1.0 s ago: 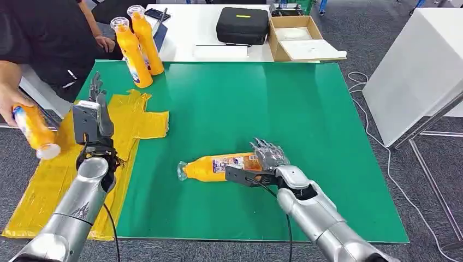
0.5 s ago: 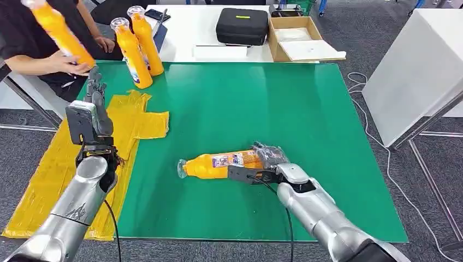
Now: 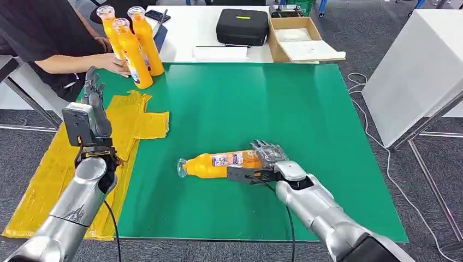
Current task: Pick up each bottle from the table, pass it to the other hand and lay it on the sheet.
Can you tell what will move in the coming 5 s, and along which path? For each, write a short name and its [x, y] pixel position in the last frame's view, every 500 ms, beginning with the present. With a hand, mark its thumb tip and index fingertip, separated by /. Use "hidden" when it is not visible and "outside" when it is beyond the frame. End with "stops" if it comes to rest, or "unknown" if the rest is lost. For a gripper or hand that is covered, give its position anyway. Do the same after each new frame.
orange juice bottle: [224, 164] [222, 163] [222, 171] [225, 172] [226, 170] [227, 169] [231, 153] [237, 116] [229, 97] [192, 117] [163, 133]
left robot hand: [94, 93]/[92, 67] [93, 94]/[92, 67] [91, 94]/[90, 67] [90, 94]/[88, 67] [89, 95]/[88, 68] [89, 96]/[88, 68] [91, 107]/[95, 83] [98, 132]/[114, 119] [135, 143]/[150, 131] [146, 136]/[146, 119] [154, 131]/[142, 110]
right robot hand: [247, 172]/[251, 143] [239, 170]/[242, 140] [230, 175]/[231, 146] [232, 178]/[231, 151] [233, 177]/[234, 152] [235, 177]/[237, 153] [240, 163]/[243, 140] [250, 130]/[255, 105] [246, 119]/[250, 91] [210, 138]/[215, 109] [180, 153]/[186, 124]
human hand on the left: [120, 58]/[130, 70] [96, 45]/[102, 53] [82, 80]/[90, 87] outside outside outside outside outside outside outside outside

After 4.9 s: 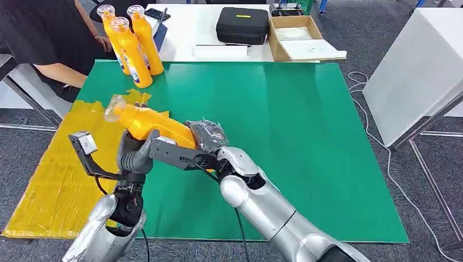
orange juice bottle: [163, 132] [159, 136] [154, 139] [149, 143] [150, 145] [142, 144] [108, 145] [73, 136] [78, 131] [100, 142] [117, 146]
left robot hand: [155, 131]/[143, 110] [150, 132]/[138, 111] [145, 133]/[133, 111] [140, 134]/[127, 112] [140, 135]/[128, 113] [130, 134]/[119, 112] [100, 134]/[77, 112] [87, 131]/[44, 115] [109, 136]/[92, 115] [131, 154]/[138, 129] [138, 167]/[141, 133]
right robot hand: [181, 152]/[187, 123] [177, 156]/[183, 127] [172, 160]/[178, 130] [168, 164]/[174, 134] [162, 167]/[165, 129] [162, 161]/[168, 123] [221, 128]/[234, 93] [286, 117]/[302, 81] [302, 124]/[316, 86] [297, 127]/[308, 87] [294, 133]/[306, 91]

